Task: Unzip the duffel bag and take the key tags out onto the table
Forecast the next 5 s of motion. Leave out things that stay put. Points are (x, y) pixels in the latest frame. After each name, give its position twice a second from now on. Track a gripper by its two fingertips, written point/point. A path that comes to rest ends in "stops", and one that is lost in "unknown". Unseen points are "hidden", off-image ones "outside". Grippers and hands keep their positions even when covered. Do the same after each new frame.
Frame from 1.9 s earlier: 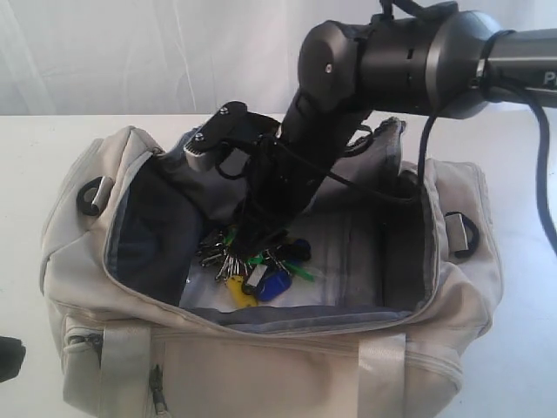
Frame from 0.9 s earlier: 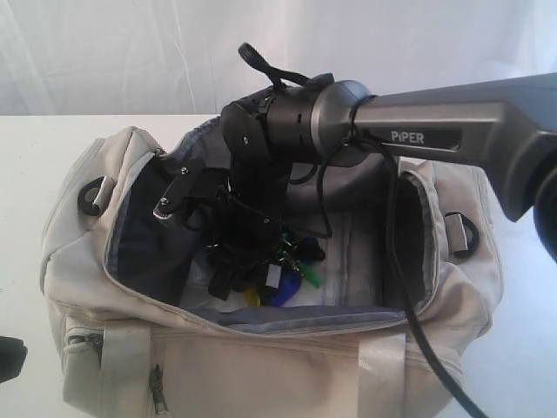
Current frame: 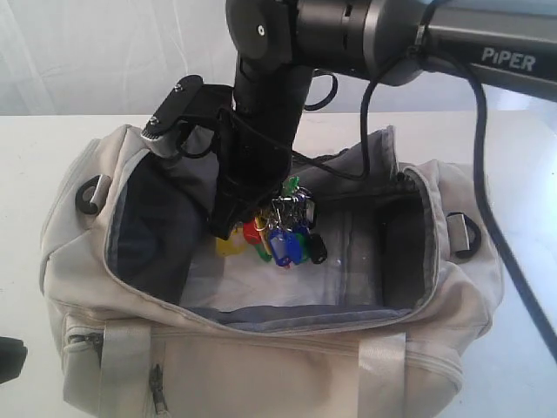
bunch of colorful key tags: (273, 225) (282, 193) (311, 146) (413, 174) (515, 202) (551, 294) (543, 334) (528, 358) (517, 359) (516, 353) (516, 353)
robot's right gripper: (238, 221)/(246, 208) (246, 185)/(255, 171) (277, 131)/(287, 115) (401, 48)/(416, 33) (502, 141)/(519, 131) (542, 257)/outside (508, 308)/(525, 305) (481, 327)/(497, 326) (463, 330)/(500, 327) (478, 315)/(510, 311) (529, 239)/(530, 239)

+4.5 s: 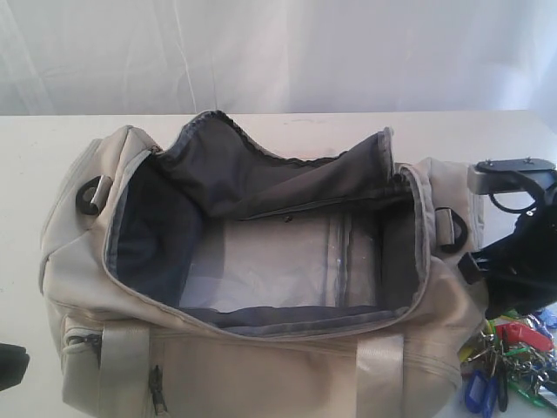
robot's left gripper: (17, 363)/(20, 367) (17, 358)/(20, 362) (17, 339)/(19, 342) (9, 292)/(12, 295) (8, 290)/(11, 293) outside outside outside outside outside outside
robot's right gripper: (478, 315)/(510, 311) (529, 239)/(530, 239) outside outside stops

